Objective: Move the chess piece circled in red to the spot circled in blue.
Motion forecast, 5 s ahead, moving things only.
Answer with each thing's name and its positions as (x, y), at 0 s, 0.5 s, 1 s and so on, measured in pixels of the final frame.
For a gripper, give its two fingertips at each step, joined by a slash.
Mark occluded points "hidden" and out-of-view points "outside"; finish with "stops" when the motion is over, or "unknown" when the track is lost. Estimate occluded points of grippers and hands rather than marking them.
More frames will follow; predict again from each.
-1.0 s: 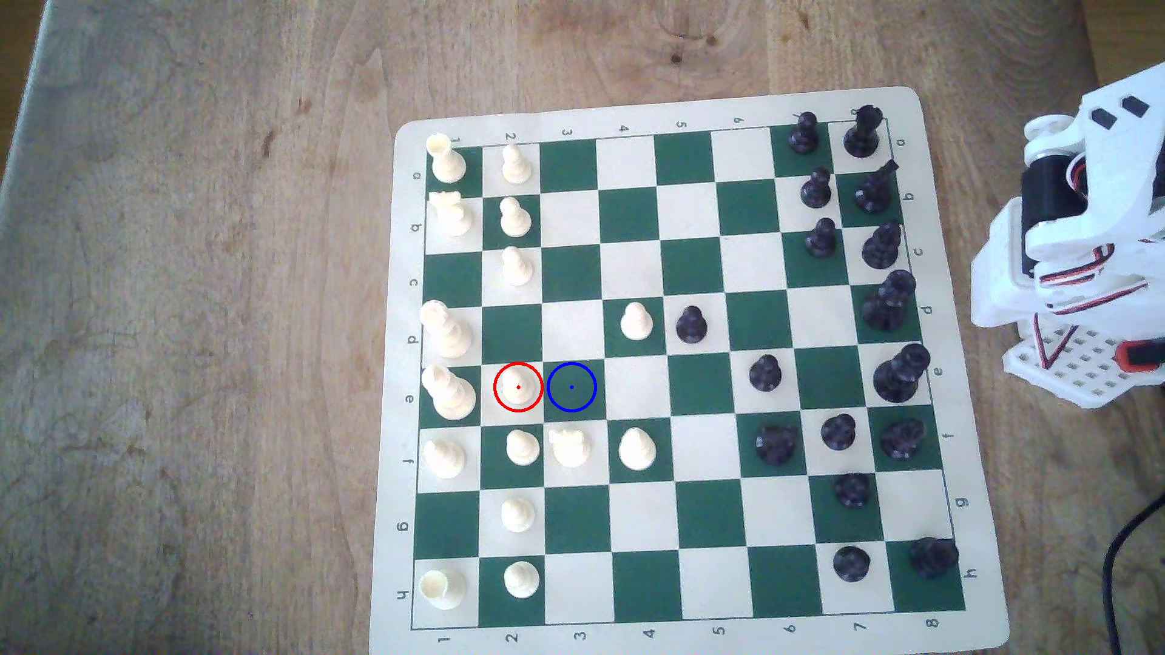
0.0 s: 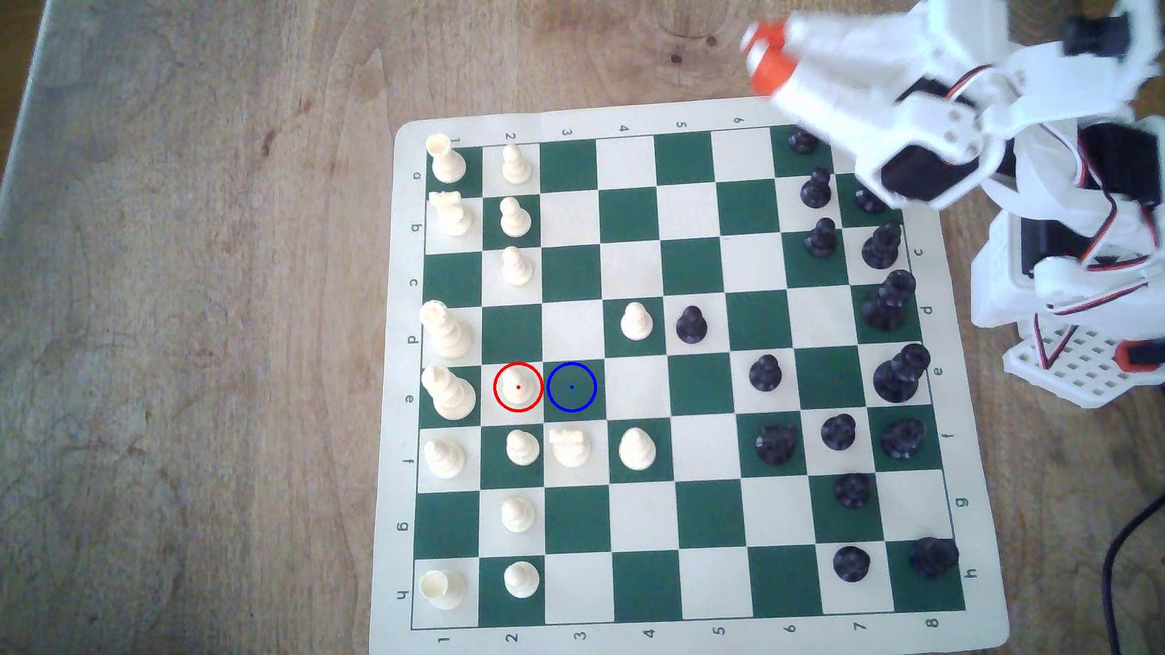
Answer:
white pawn: (517, 388) (517, 388) (517, 388) (517, 388) (517, 388) (517, 388) (517, 388) hidden hidden hidden (533, 348)
gripper: (734, 83)/(734, 83) (641, 232)/(641, 231) (573, 357)/(572, 351) (514, 388)/(513, 363) (493, 383)/(493, 354) (509, 388)/(509, 359) (513, 393)/(512, 365) (502, 395)/(502, 369) (501, 400)/(501, 388) (499, 398)/(499, 386) (537, 376)/(537, 364)

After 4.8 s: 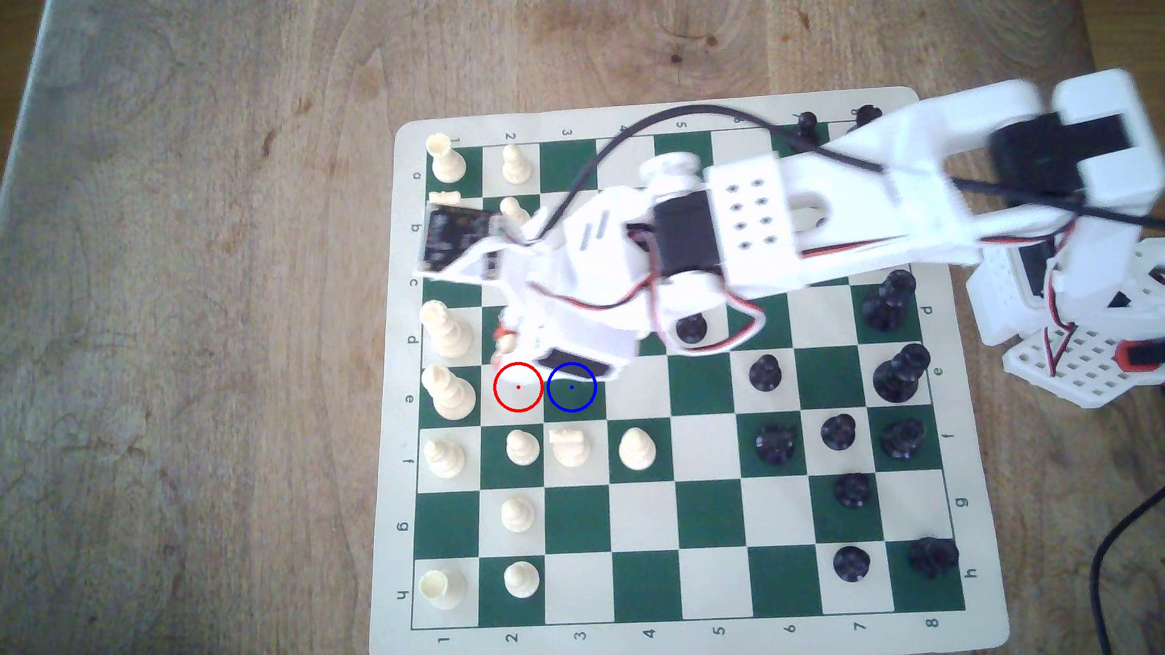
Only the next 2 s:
white pawn: (510, 344) (568, 355) hidden hidden hidden
gripper: (494, 375)/(493, 363) (552, 387)/(551, 375) (557, 398)/(556, 387) (550, 413)/(549, 402) (555, 405)/(554, 394)

